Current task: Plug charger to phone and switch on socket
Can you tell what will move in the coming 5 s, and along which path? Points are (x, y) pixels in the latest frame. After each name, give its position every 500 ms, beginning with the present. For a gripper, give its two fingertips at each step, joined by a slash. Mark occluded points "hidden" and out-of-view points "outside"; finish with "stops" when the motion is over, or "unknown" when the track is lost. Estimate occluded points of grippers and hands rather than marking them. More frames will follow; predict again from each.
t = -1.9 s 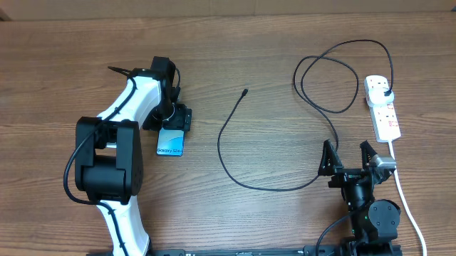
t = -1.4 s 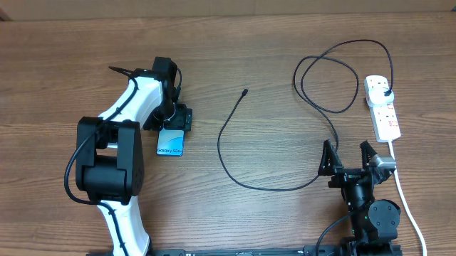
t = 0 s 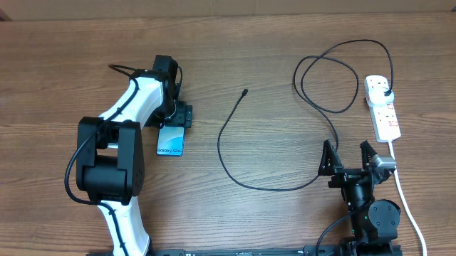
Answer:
Galaxy smartphone with blue screen: (171, 132) (171, 130) (172, 129) (172, 127) (172, 129) (172, 131) (172, 132) (172, 132) (180, 124) (197, 121) (209, 120)
robot's left gripper: (160, 125)/(186, 126) (161, 123)/(186, 124) (162, 121)/(186, 122) (163, 119)/(186, 119) (159, 126)/(188, 126) (160, 128)/(188, 130) (161, 127)/(187, 132) (162, 127)/(186, 129) (168, 122)/(192, 119) (195, 119)/(215, 108) (203, 121)/(221, 106)

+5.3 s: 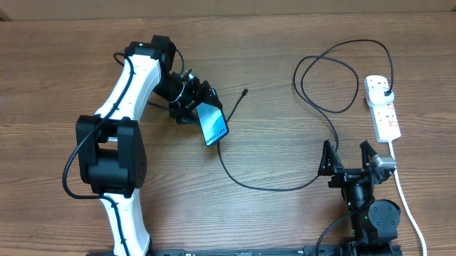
Galaxy smartphone with blue screen: (209, 120) (209, 119) (211, 116) (213, 114) (221, 110) (227, 103) (229, 96) (229, 96) (224, 105) (227, 113) (227, 115)
robot's left gripper: (203, 120)/(220, 106) (203, 121)/(220, 105) (204, 123)/(218, 103) (205, 123)/(217, 102) (214, 120)/(224, 96) (224, 111)/(231, 84) (224, 107)/(229, 80) (224, 107)/(229, 80) (216, 116)/(224, 91) (221, 122)/(230, 99) (222, 124)/(232, 101)
robot's right gripper: (328, 142)/(363, 142) (328, 142)/(363, 142) (328, 142)/(363, 142) (328, 142)/(363, 142) (330, 141)/(361, 143) (326, 147)/(356, 153) (323, 137)/(354, 147) (313, 117)/(345, 124) (292, 113)/(316, 120) (249, 111)/(266, 117) (234, 116)/(244, 121)

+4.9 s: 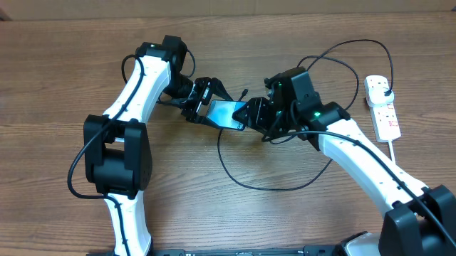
Galaxy smartphone with blue screen: (227, 114) (228, 116) (227, 116) (238, 105) (265, 78) (278, 44) (281, 30) (277, 32) (273, 36) (271, 36) (266, 53)
robot's left gripper: (221, 124)/(231, 101) (223, 125)/(233, 102) (223, 125)/(233, 102) (221, 128)/(235, 96) (231, 92)/(245, 73) (249, 33)/(254, 21) (262, 31)/(266, 16) (263, 27)/(265, 17) (265, 25)/(266, 19) (268, 23)/(268, 23) (262, 39)/(262, 38)
robot's right gripper: (236, 116)/(248, 122) (234, 118)/(238, 120) (235, 118)/(235, 118) (240, 116)/(240, 116) (273, 89)/(273, 89) (285, 47)/(285, 47) (285, 34)/(285, 34) (271, 45)/(271, 45) (272, 45)/(272, 45) (274, 41)/(273, 46) (277, 60)/(282, 80)

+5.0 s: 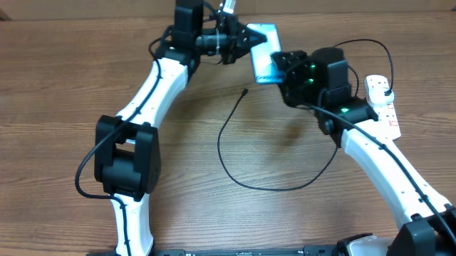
Galaxy smartphone with blue screen: (266, 53) (221, 65) (175, 78) (177, 68) (177, 60) (181, 64) (182, 73) stops
robot's left gripper: (262, 39)/(262, 38) (212, 61)/(212, 61) (175, 60)/(175, 60) (173, 50)/(173, 50) (168, 34)/(168, 34) (175, 52)/(175, 51) (177, 60)/(177, 59) stops
robot's right gripper: (277, 60)/(282, 80) (294, 84)/(308, 100) (292, 101)/(308, 113) (289, 100)/(304, 111) (288, 97)/(301, 108) (279, 97)/(293, 108) (260, 94)/(271, 104) (247, 90)/(257, 99) (239, 95)/(249, 103) stops

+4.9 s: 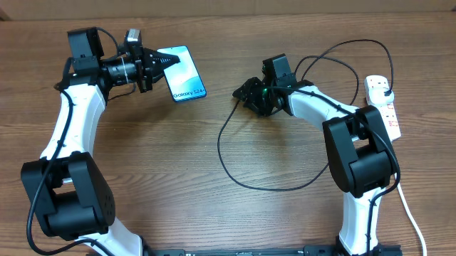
Galaxy smartphone with blue screen: (182, 73) (184, 74) (184, 74) (186, 75) (186, 79) (191, 82) (199, 84) (202, 83) (202, 75) (201, 66) (201, 62)
black charger cable plug: (243, 93) (243, 93) (243, 92) (239, 92) (246, 92) (251, 101) (257, 115) (258, 124) (246, 120) (226, 111) (209, 112)
robot's left gripper: (177, 60)/(177, 60) (179, 60)/(179, 60) (179, 60)/(179, 60) (183, 61)/(183, 61) (184, 62)/(184, 62) (187, 65)/(187, 65) (202, 68)/(202, 68) (202, 68)/(202, 68) (201, 55)/(201, 55) (200, 50)/(200, 50) (199, 45)/(199, 45)
robot's right gripper: (237, 96)/(247, 103) (238, 97)/(247, 104) (240, 95)/(248, 102) (237, 95)/(240, 98) (242, 105)/(242, 105) (254, 110)/(254, 110) (263, 123)/(263, 123) (262, 139)/(262, 139) (247, 134)/(247, 134) (229, 122)/(229, 122) (212, 122)/(212, 122)

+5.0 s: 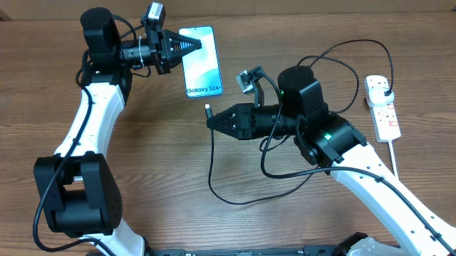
black charger cable plug: (209, 112) (207, 106) (208, 105) (209, 104) (210, 103) (211, 102) (211, 102) (211, 102) (212, 103) (213, 103) (202, 112)
robot's left gripper: (199, 45)/(199, 45) (200, 46)/(200, 46) (205, 47)/(205, 47) (205, 47)/(205, 47) (205, 46)/(205, 46) (205, 46)/(205, 46) (205, 46)/(205, 46) (206, 46)/(206, 46) (208, 47)/(208, 47) (209, 47)/(209, 47) (201, 52)/(201, 52)
robot's right gripper: (212, 122)/(212, 122) (211, 117)/(211, 117) (211, 116)/(211, 116) (212, 115)/(212, 115) (214, 113)/(214, 113) (215, 112)/(215, 112) (214, 111)/(214, 111) (213, 109)/(213, 109) (216, 110)/(216, 110) (216, 111)/(217, 111) (222, 110)/(230, 111)

